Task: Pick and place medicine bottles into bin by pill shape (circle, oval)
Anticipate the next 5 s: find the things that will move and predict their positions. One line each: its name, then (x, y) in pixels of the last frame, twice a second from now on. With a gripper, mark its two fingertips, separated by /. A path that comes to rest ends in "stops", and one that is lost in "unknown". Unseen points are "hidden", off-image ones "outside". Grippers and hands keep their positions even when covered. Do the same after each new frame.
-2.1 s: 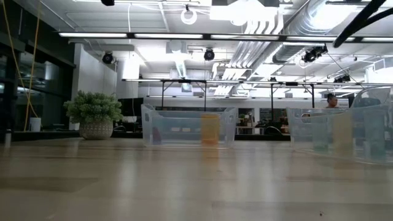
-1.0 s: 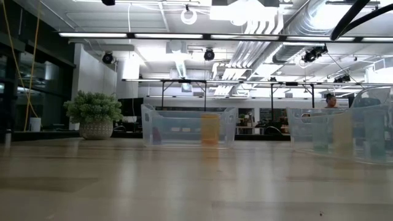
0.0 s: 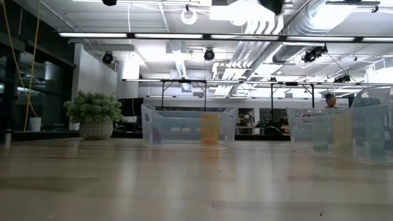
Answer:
pale yellow pill bottle: hidden hidden hidden hidden (366, 73) (359, 117) (356, 129) (356, 133) stops
robot's right gripper: outside outside outside outside/(262, 3) (384, 70)/(376, 76) (365, 110)/(364, 112) (361, 119)/(360, 120) (361, 118)/(361, 120) (299, 45)/(300, 63) outside outside

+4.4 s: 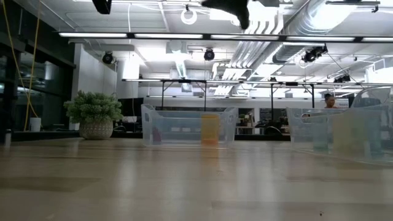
robot's right gripper: outside/(201, 3) outside outside outside outside outside outside/(189, 3) outside/(189, 5) outside/(190, 6) outside/(190, 7) outside/(191, 10)

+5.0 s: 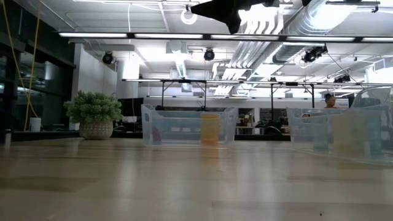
pink pill bottle: hidden hidden hidden hidden (168, 1) (181, 21) (188, 22) (192, 19) (189, 18) stops
robot's left gripper: outside outside outside outside outside (176, 20)/(175, 14) (187, 15)/(187, 8) (188, 14)/(188, 6) (184, 14)/(184, 8) stops
robot's right gripper: outside/(191, 10) outside/(191, 13) outside/(193, 2) outside outside outside/(198, 17) (190, 16)/(191, 35) (187, 16)/(188, 34) (188, 19)/(189, 34) (188, 24)/(189, 35) (188, 26)/(189, 34)

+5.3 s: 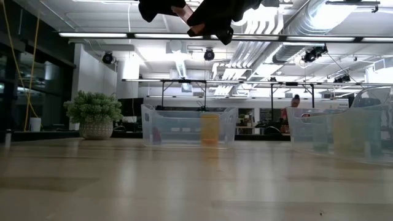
robot's right gripper: (188, 26)/(189, 34) (186, 22)/(187, 32) (182, 12)/(183, 28) (182, 10)/(183, 25) (182, 10)/(183, 24) (182, 13)/(183, 26) (183, 14)/(184, 26) (183, 14)/(184, 25) (183, 14)/(184, 25) (185, 17)/(185, 27) (185, 18)/(185, 26)

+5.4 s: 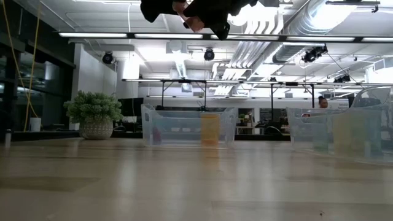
pink pill bottle: (188, 16) (188, 12) hidden hidden hidden hidden hidden hidden hidden hidden (168, 17)
robot's left gripper: (186, 12)/(184, 1) outside outside outside outside outside outside outside outside outside (167, 39)/(167, 33)
robot's right gripper: (185, 18)/(185, 26) (185, 13)/(185, 21) outside outside outside outside outside outside outside outside outside/(186, 15)

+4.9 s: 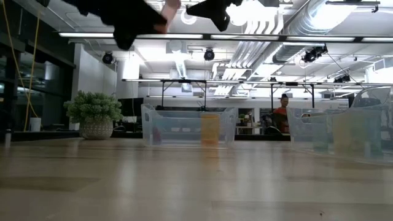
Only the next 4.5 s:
pink pill bottle: (168, 15) (170, 26) (173, 38) (173, 39) (175, 40) (176, 41) (176, 41) (193, 42) (290, 54) (379, 65)
robot's left gripper: (166, 28)/(166, 21) (170, 55)/(170, 49) (170, 56)/(170, 50) (170, 56)/(170, 50) (173, 55)/(173, 50) (173, 56)/(173, 50) (173, 56)/(173, 50) (168, 48)/(168, 33) (144, 15)/outside (142, 10)/outside
robot's right gripper: outside/(187, 11) (186, 22)/(185, 39) (184, 23)/(183, 41) (185, 21)/(183, 40) (180, 25)/(180, 43) (178, 26)/(178, 39) (178, 28)/(178, 36) (189, 32)/(188, 40) (282, 43)/(278, 51) (389, 47)/(379, 59)

